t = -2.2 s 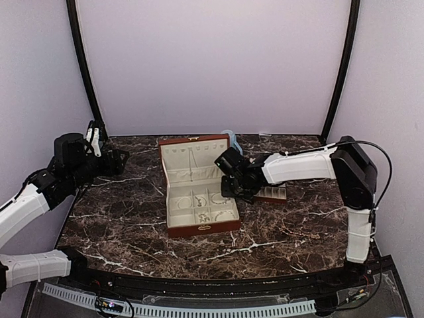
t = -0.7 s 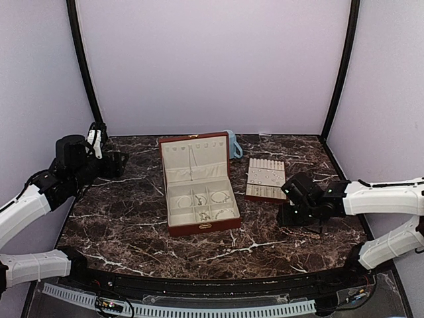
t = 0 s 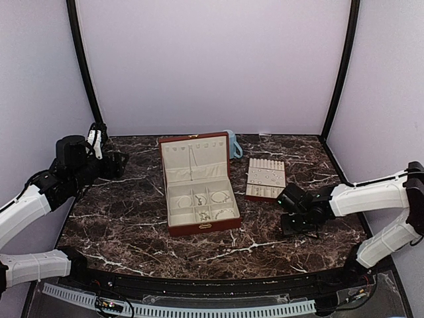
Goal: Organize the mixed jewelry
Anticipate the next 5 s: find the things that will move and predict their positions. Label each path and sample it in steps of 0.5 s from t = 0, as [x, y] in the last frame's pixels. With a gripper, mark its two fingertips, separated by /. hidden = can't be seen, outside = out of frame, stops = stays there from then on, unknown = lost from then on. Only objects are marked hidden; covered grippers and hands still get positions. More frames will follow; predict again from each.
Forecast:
thin chain necklace: [297, 231] [293, 229] [288, 226] stops
robot's right gripper: [286, 228]/[293, 227] [283, 224]/[287, 224] [267, 215]/[270, 214] [260, 210]/[265, 209] [269, 210]/[274, 210] [267, 212]/[272, 212] [266, 209]/[269, 209] [269, 214]/[273, 213] [270, 215]/[276, 214] [269, 218]/[274, 217] [267, 216]/[271, 215]

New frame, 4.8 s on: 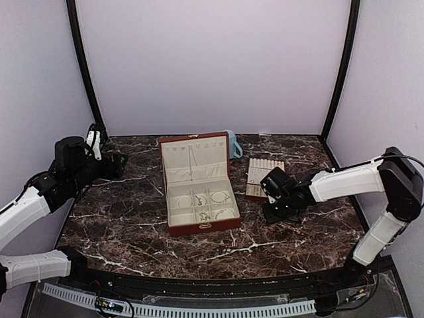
robot's left gripper: [107, 155]/[127, 157] [107, 155]/[127, 157] [107, 155]/[127, 157] [107, 155]/[127, 157] [107, 155]/[127, 157] [107, 155]/[127, 157] [107, 155]/[127, 157] [107, 155]/[127, 157] [114, 154]/[133, 158] [181, 174]/[197, 189] [246, 182]/[259, 199]
robot's right gripper: [267, 216]/[271, 215] [266, 215]/[270, 214] [265, 214]/[268, 213] [269, 209]/[270, 209] [267, 207]/[271, 206] [269, 212]/[273, 211] [270, 211]/[273, 210] [271, 209]/[274, 209] [274, 212]/[274, 212] [277, 206]/[277, 206] [276, 200]/[277, 200]

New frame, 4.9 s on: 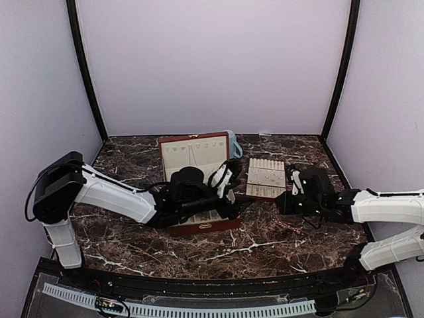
robot's left gripper: [239, 182]/[253, 199] [257, 185]/[270, 200] [263, 193]/[273, 205] [267, 195]/[276, 206] [270, 198]/[278, 208] [270, 198]/[277, 206] [271, 200]/[276, 206] [273, 203]/[278, 209] [270, 204]/[276, 211] [271, 203]/[276, 209] [273, 202]/[277, 205]

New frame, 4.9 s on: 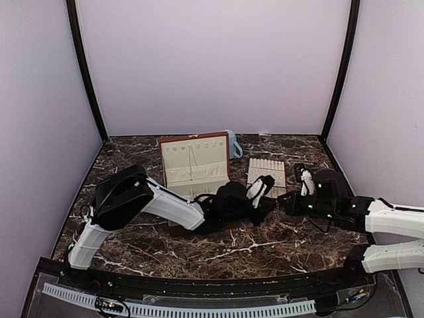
thin chain necklace: [284, 220] [284, 220] [274, 217] [260, 208] [252, 199] [244, 205] [239, 211] [237, 212] [237, 212] [233, 198] [227, 180]
robot's left gripper: [273, 202]/[276, 206] [276, 204]/[278, 206] [273, 206]/[273, 206] [262, 186]/[263, 186] [252, 180]/[252, 180] [241, 188]/[242, 189] [239, 189]/[239, 189] [239, 189]/[239, 189] [239, 189]/[239, 189] [231, 169]/[231, 169] [206, 155]/[220, 165]
robot's right gripper: [279, 198]/[279, 198] [279, 199]/[279, 199] [278, 200]/[279, 200] [268, 198]/[274, 197] [268, 176]/[275, 175] [252, 189]/[254, 187] [244, 196]/[247, 194] [240, 199]/[242, 197] [237, 194]/[238, 194] [238, 162]/[239, 162] [225, 140]/[225, 140]

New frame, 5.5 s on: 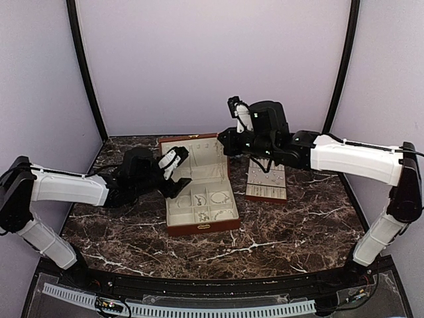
red-brown jewelry box: [199, 184] [199, 184] [199, 184] [199, 184] [199, 184] [199, 185] [202, 188] [208, 194] [213, 200] [217, 204] [217, 205]
thin chain necklace: [221, 160] [219, 157] [215, 155] [216, 155] [215, 154] [214, 152] [215, 153] [218, 157] [220, 161] [222, 163] [224, 165]
robot's left gripper: [177, 165]/[190, 180] [178, 163]/[190, 180] [183, 165]/[191, 177] [184, 169]/[190, 178] [185, 172]/[189, 177] [187, 175]/[188, 177] [190, 178]/[190, 179] [199, 185]/[199, 186] [206, 192]/[206, 192] [209, 195]/[209, 195] [210, 196]/[210, 196]
robot's right gripper: [219, 137]/[219, 137] [217, 131]/[218, 130] [216, 131]/[217, 131] [216, 131]/[217, 131] [216, 129]/[216, 129] [215, 129]/[215, 129] [214, 126]/[214, 126] [217, 138]/[217, 138] [222, 134]/[223, 134] [223, 144]/[223, 144] [224, 140]/[224, 140]

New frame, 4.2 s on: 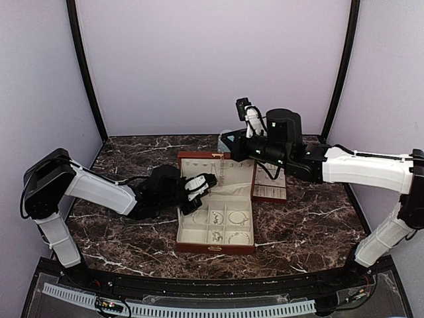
red-brown jewelry box: [216, 203] [217, 204] [218, 206] [219, 208] [221, 210] [221, 212] [221, 213] [221, 214] [221, 215] stops
thin chain necklace: [221, 162] [223, 164] [225, 166] [227, 167] [230, 168] [231, 171] [231, 174] [231, 177] [230, 178] stops
robot's left gripper: [207, 193]/[208, 194] [210, 196]/[210, 196] [210, 196]/[210, 197] [211, 198]/[211, 198] [213, 200]/[214, 200] [214, 202]/[214, 203] [214, 204]/[214, 204] [214, 204]/[214, 205] [214, 206]/[214, 207] stops
robot's right gripper: [221, 137]/[222, 137] [223, 143]/[223, 143] [224, 140]/[225, 139] [227, 147]/[227, 147] [229, 139]/[229, 139] [231, 146]/[232, 146] [232, 146]/[233, 146] [232, 157]/[233, 156] [233, 155]/[233, 155] [227, 158]/[228, 158] [229, 157]/[229, 156]

